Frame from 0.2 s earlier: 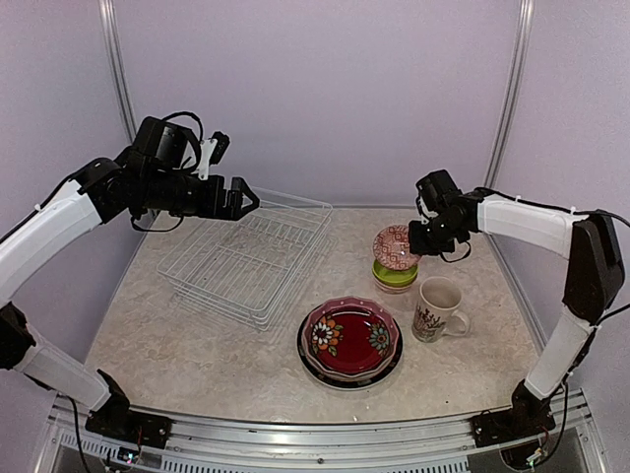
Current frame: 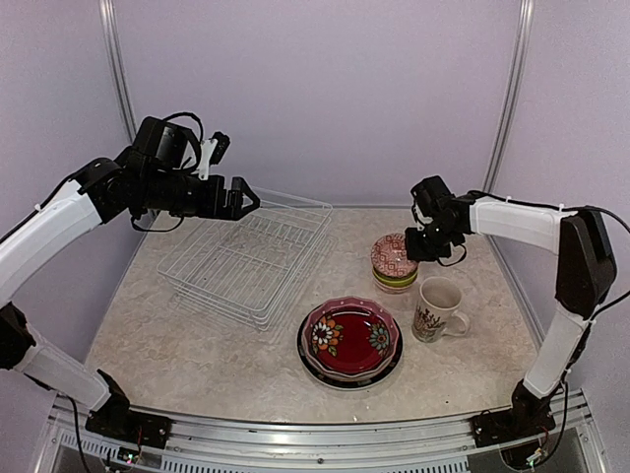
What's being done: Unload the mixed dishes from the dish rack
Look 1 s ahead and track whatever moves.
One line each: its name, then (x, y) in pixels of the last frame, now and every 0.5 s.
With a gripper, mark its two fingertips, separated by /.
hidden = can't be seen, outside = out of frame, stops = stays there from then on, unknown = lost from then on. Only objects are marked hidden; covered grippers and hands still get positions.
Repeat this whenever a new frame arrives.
robot's left gripper: (222, 202)/(258, 203) (208, 199)/(244, 198) (96, 125)/(127, 112)
robot's right gripper: (414, 256)/(415, 256) (403, 246)/(432, 248) (485, 149)/(524, 151)

